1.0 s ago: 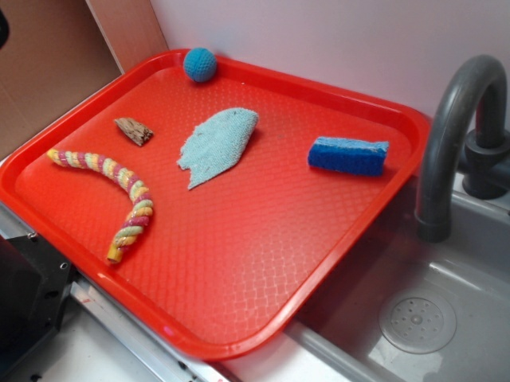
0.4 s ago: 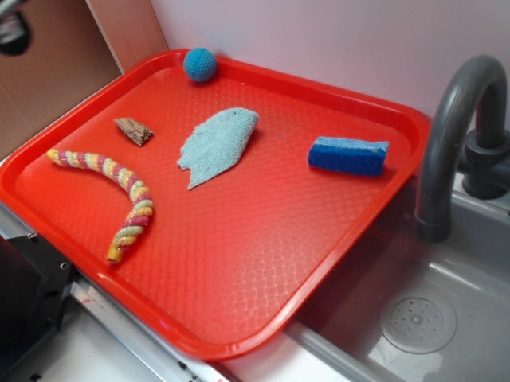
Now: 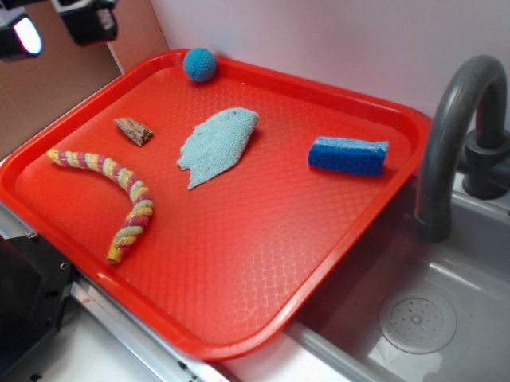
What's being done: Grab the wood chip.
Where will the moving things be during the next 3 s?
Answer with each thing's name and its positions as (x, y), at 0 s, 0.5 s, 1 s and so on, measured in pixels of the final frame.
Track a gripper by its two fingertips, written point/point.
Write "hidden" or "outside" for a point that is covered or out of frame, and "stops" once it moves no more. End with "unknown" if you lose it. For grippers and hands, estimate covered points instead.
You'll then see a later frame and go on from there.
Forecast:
brown wood chip: (134, 131) (134, 131) (134, 131) (134, 131) (144, 128) (134, 123) (116, 92)
robot's right gripper: (41, 55)/(102, 44) (84, 93)/(139, 69) (104, 112)/(153, 91) (116, 135)/(162, 112) (132, 139)/(163, 124) (125, 136)/(152, 125) (114, 51)/(143, 42)

